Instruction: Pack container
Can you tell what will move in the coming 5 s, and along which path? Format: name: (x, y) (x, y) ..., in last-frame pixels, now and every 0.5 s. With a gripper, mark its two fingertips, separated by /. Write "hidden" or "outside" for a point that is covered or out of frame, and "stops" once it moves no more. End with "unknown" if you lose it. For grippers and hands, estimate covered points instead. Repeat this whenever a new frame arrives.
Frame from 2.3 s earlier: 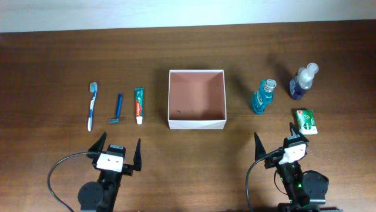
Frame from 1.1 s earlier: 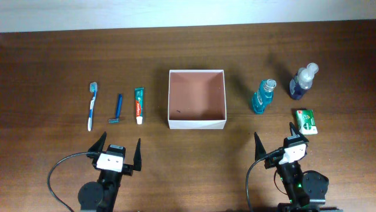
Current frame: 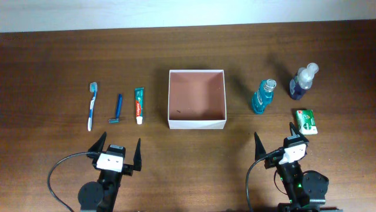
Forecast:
robot's left gripper: (107, 133)/(138, 139) (107, 133)/(138, 139) (107, 133)/(138, 139) (107, 133)/(138, 139) (100, 128)/(134, 133) (97, 128)/(132, 134) (83, 99)/(124, 109) (96, 70)/(130, 80) (111, 80)/(140, 82) (110, 87)/(140, 84) (118, 92)/(145, 86)

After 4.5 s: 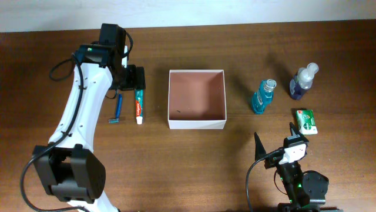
robot's left gripper: (110, 87)/(140, 84) (118, 92)/(145, 86) (122, 96)/(149, 93) (123, 94)/(150, 92) (126, 99)/(152, 98) (129, 99)/(155, 97) (127, 100)/(153, 98) (127, 105)/(153, 103) (128, 107)/(154, 106) stops

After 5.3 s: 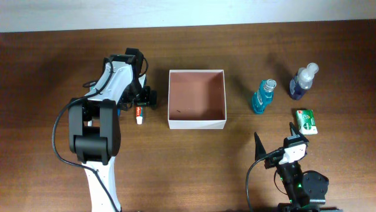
Colgate toothpaste tube: (139, 105) (140, 105) (139, 92) (137, 75) (163, 67) (183, 84) (183, 88) (183, 91) (182, 94) (180, 98) (180, 101)
robot's left gripper: (128, 110)/(154, 109) (137, 110)/(145, 109) (138, 112)/(143, 112) (136, 79)/(141, 78) (177, 71)/(182, 72) (181, 90)/(187, 89) (184, 96)/(189, 95) (182, 98)/(187, 98) (181, 102)/(186, 102) (178, 101)/(183, 101) (176, 101)/(185, 101)

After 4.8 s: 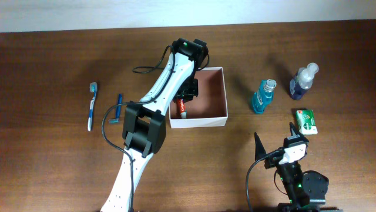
robot's left gripper: (176, 101)/(184, 101) (175, 99)/(186, 100) (178, 69)/(195, 69) (128, 50)/(159, 49) (86, 60)/(119, 57) (94, 98)/(124, 94) (104, 108)/(131, 106) (107, 107)/(133, 105) (107, 104)/(133, 102) (108, 108)/(133, 107) (107, 108)/(133, 108)

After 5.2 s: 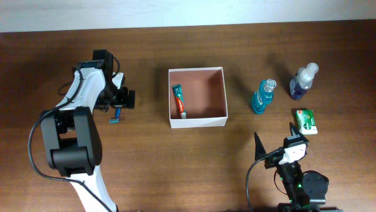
blue disposable razor: (117, 109) (117, 109) (117, 109) (119, 110) (119, 101) (147, 79) (180, 81) (181, 82) (182, 87) (183, 92) (183, 98)
robot's left gripper: (107, 109)/(133, 108) (108, 111)/(133, 110) (112, 112)/(130, 112) (120, 115)/(122, 115) (119, 109)/(121, 109) (149, 83)/(151, 83) (183, 84)/(184, 84) (180, 86)/(182, 86) (183, 95)/(185, 95) (182, 95)/(185, 95) (182, 102)/(185, 102)

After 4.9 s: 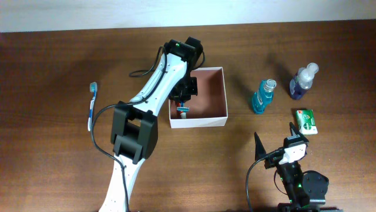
blue disposable razor: (183, 98) (182, 98) (177, 104) (173, 104) stops
robot's left gripper: (182, 101)/(185, 101) (181, 102)/(184, 102) (177, 101)/(181, 101) (175, 82)/(190, 82) (153, 66)/(178, 69) (127, 62)/(157, 64) (77, 78)/(107, 73) (80, 93)/(107, 88) (83, 103)/(108, 99) (83, 105)/(107, 101) (84, 107)/(108, 104)

